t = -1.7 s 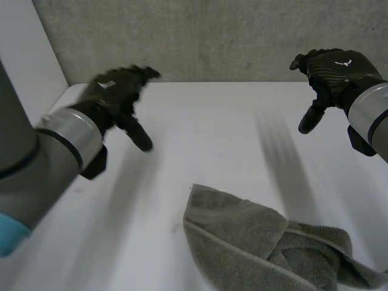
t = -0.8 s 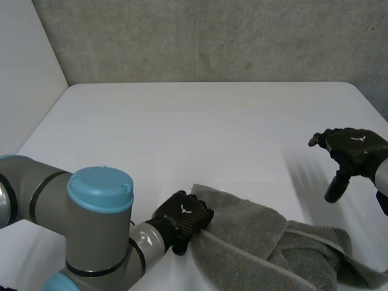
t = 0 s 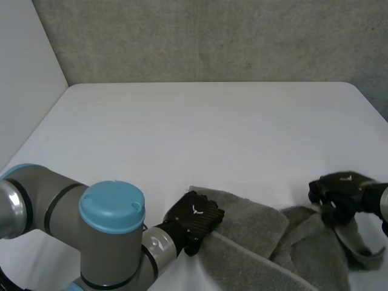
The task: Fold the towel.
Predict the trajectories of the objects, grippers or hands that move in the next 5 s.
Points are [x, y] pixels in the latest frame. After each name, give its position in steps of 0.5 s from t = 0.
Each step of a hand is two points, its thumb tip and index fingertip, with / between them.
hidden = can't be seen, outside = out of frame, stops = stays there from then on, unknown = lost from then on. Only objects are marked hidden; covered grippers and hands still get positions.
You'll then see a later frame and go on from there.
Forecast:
gray towel: [276, 244] [250, 190] [223, 161] [201, 185] [197, 185] [216, 131] [212, 106] [205, 118] [206, 134] [207, 151] [210, 152]
left robot hand: [190, 252]/[217, 226] [163, 188]/[180, 165] [138, 148]/[148, 129] [125, 162]/[133, 149] [118, 163]/[126, 149] [88, 101]/[101, 83] [97, 48]/[107, 32] [111, 73]/[118, 60] [115, 125]/[122, 113] [119, 177]/[126, 166] [116, 194]/[123, 156]
right robot hand: [330, 219]/[313, 201] [314, 126]/[301, 108] [296, 72]/[287, 47] [280, 137]/[269, 94] [272, 202]/[259, 177] [328, 96]/[311, 75] [319, 40]/[306, 22] [303, 74]/[293, 58] [304, 128]/[294, 114] [306, 183]/[296, 169] [319, 180]/[308, 166]

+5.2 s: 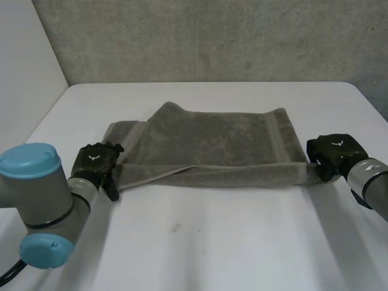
gray towel: [210, 151] [210, 151] [209, 152] [209, 152] [211, 152] [212, 152] [212, 140] [210, 141] [209, 87] [198, 49] [203, 159]
left robot hand: [115, 198]/[122, 150] [108, 195]/[114, 163] [114, 205]/[122, 181] [124, 205]/[133, 179] [122, 190]/[129, 170] [120, 175]/[125, 161] [95, 155]/[99, 142] [54, 105]/[66, 93] [63, 22]/[72, 16] [70, 51]/[76, 36] [84, 197]/[93, 186]
right robot hand: [323, 177]/[313, 162] [328, 178]/[319, 164] [327, 180]/[317, 166] [327, 180]/[317, 166] [326, 182]/[316, 168] [325, 184]/[315, 170] [338, 154]/[327, 141] [379, 78]/[370, 62] [365, 12]/[356, 9] [344, 32]/[335, 30] [329, 190]/[315, 179]

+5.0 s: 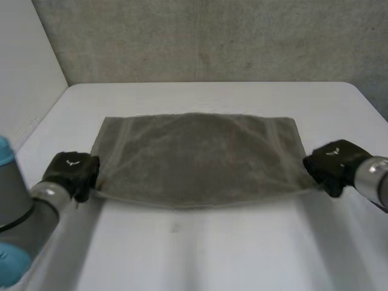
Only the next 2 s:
gray towel: [203, 159] [207, 172] [209, 152] [208, 156] [207, 159]
left robot hand: [84, 197]/[93, 186] [95, 159]/[104, 149] [113, 127]/[119, 118] [114, 141]/[120, 104] [114, 150]/[120, 95]
right robot hand: [329, 190]/[315, 179] [326, 152]/[313, 143] [307, 122]/[300, 112] [316, 153]/[303, 123] [321, 171]/[306, 129]

